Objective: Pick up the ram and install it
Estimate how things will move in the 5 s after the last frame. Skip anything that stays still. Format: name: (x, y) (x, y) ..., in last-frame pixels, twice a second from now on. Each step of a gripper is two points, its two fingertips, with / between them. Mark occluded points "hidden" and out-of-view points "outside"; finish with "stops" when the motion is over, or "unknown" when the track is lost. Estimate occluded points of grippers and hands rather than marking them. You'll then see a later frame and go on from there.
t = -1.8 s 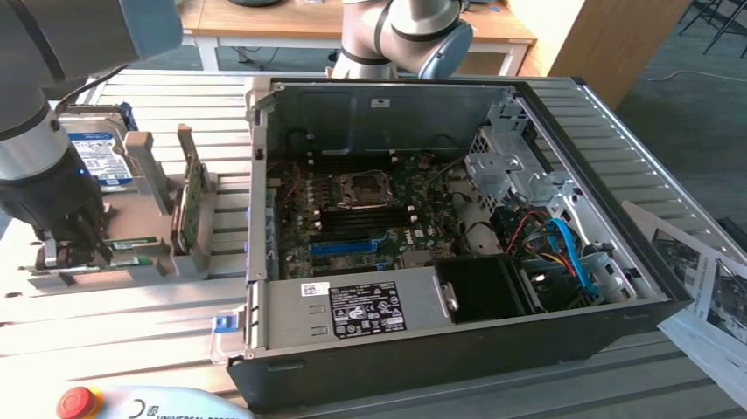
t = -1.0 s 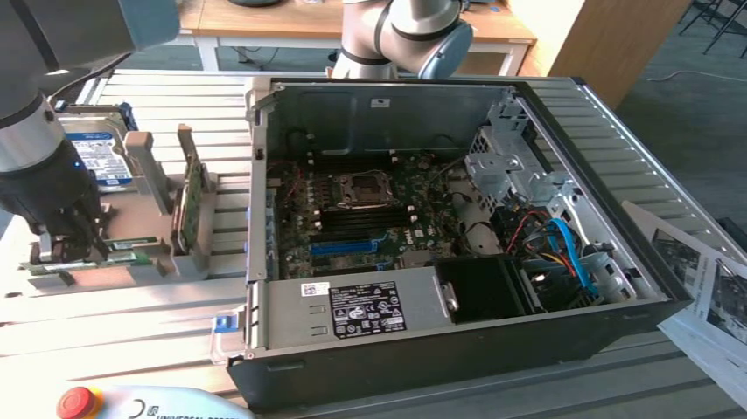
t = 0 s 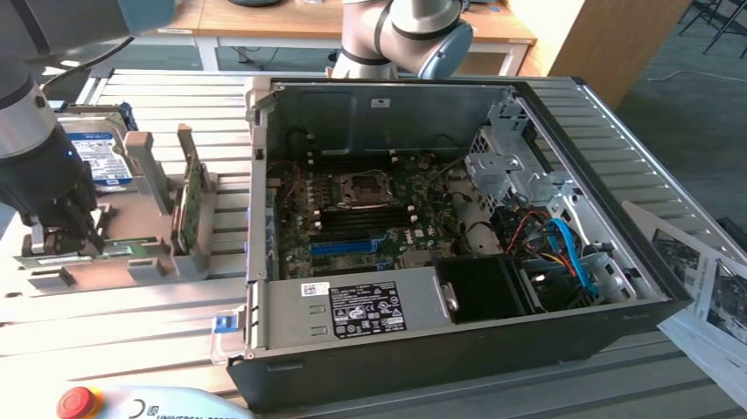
green RAM stick: (79, 256) (76, 252) (74, 248) (71, 244) (68, 239) (65, 235) (61, 229) (58, 223) (53, 218) (48, 212) (44, 206)
gripper: (96, 249)/(95, 250) (93, 245)/(92, 247) (90, 241)/(89, 243) (86, 237)/(86, 238) (82, 232)/(82, 233) (79, 227)/(78, 228) (75, 222)/(75, 223) (71, 217)/(71, 218) (67, 212)/(67, 213) (62, 206)/(62, 207) (58, 200)/(57, 201)

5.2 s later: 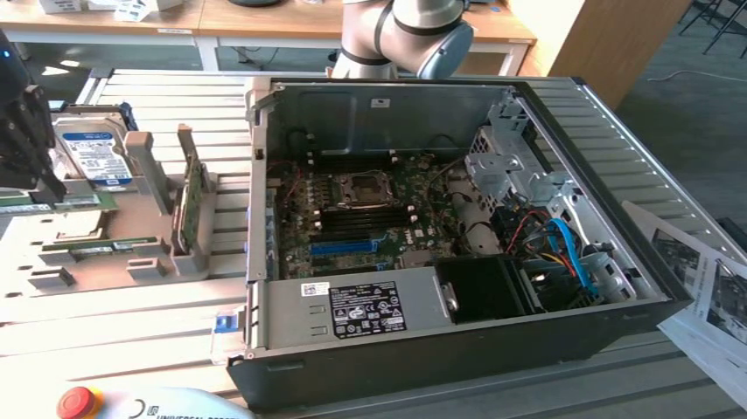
green RAM stick: (42, 204) (38, 197) (33, 191) (28, 184) (22, 177) (16, 169) (10, 161) (4, 154) stops
gripper: (56, 197)/(56, 199) (51, 191)/(50, 192) (46, 184)/(45, 186) (40, 176)/(39, 178) (33, 169)/(33, 170) (27, 160)/(26, 162) (20, 152)/(19, 153) (14, 144)/(13, 145) stops

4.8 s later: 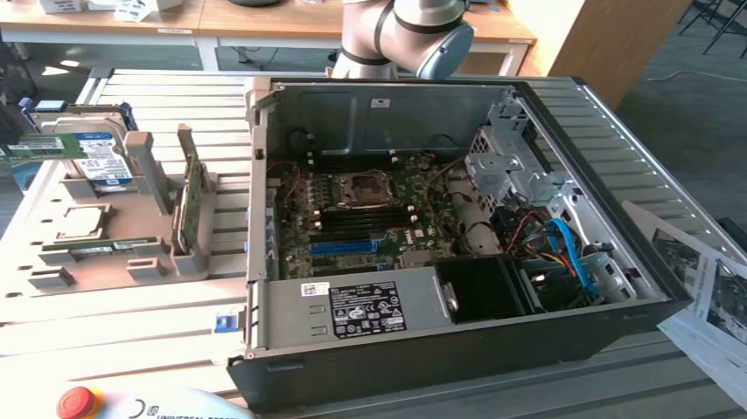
green RAM stick: (1, 149) (8, 149) (17, 149) (29, 148) (41, 148) (54, 147) (66, 147) (79, 147) (92, 147) (106, 146) (121, 145)
gripper: (13, 141)/(12, 143) (21, 141)/(20, 143) (33, 141)/(32, 142) (45, 141)/(44, 142) (59, 140)/(58, 142) (73, 140)/(72, 142) (87, 140)/(87, 141) (102, 140)/(101, 141) (116, 139)/(116, 140) (131, 139)/(131, 140) (146, 138)/(146, 140)

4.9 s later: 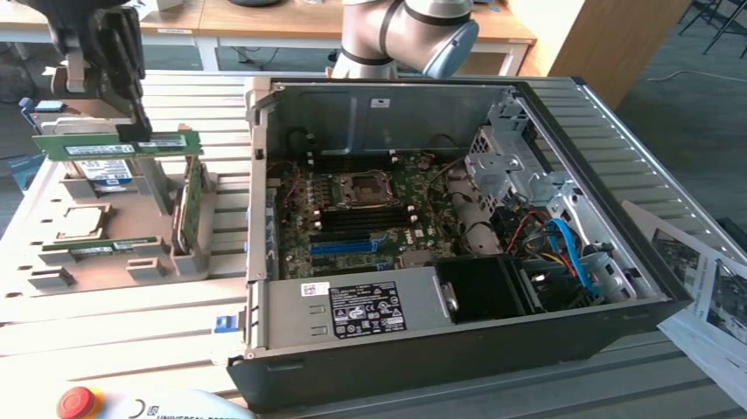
green RAM stick: (118, 145) (134, 145) (151, 145) (168, 144) (186, 144) (205, 144) (225, 144) (244, 144) (263, 143) (283, 143) (301, 142)
gripper: (143, 139)/(143, 140) (158, 138)/(158, 140) (175, 138)/(174, 139) (193, 138)/(192, 139) (210, 137)/(210, 138) (228, 137)/(228, 138) (247, 136)/(247, 138) (266, 136)/(266, 137) (285, 135)/(285, 137) (303, 135)/(303, 136) (321, 135)/(321, 136)

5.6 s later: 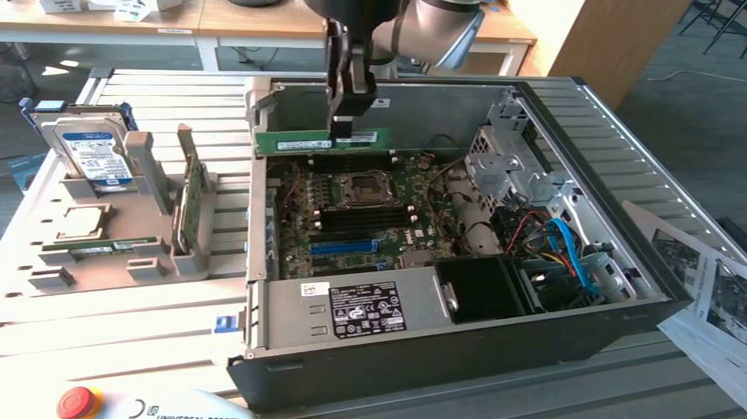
green RAM stick: (323, 142) (340, 141) (355, 141) (367, 141) (373, 141) stops
gripper: (341, 134)/(341, 135) (359, 134)/(359, 135) (375, 134)/(375, 135) (388, 133)/(388, 134) stops

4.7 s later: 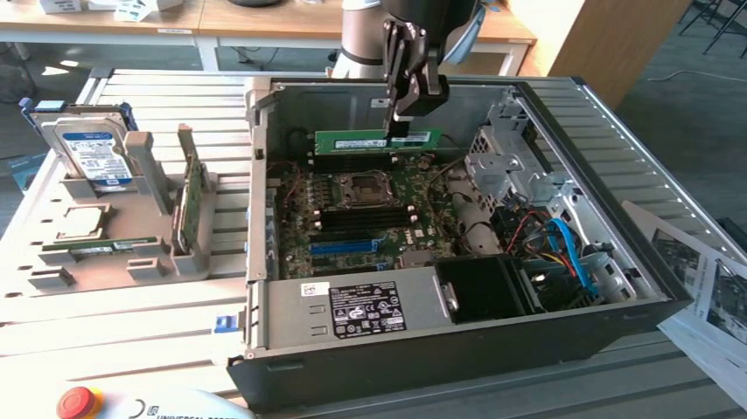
green RAM stick: (378, 141) (378, 140) (378, 139) (379, 137) (379, 135) (379, 133) (379, 131) stops
gripper: (393, 133)/(394, 134) (393, 133)/(394, 134) (394, 131)/(394, 132) (394, 129)/(394, 130) (394, 128)/(395, 129) (394, 125)/(395, 126) (394, 122)/(394, 123) stops

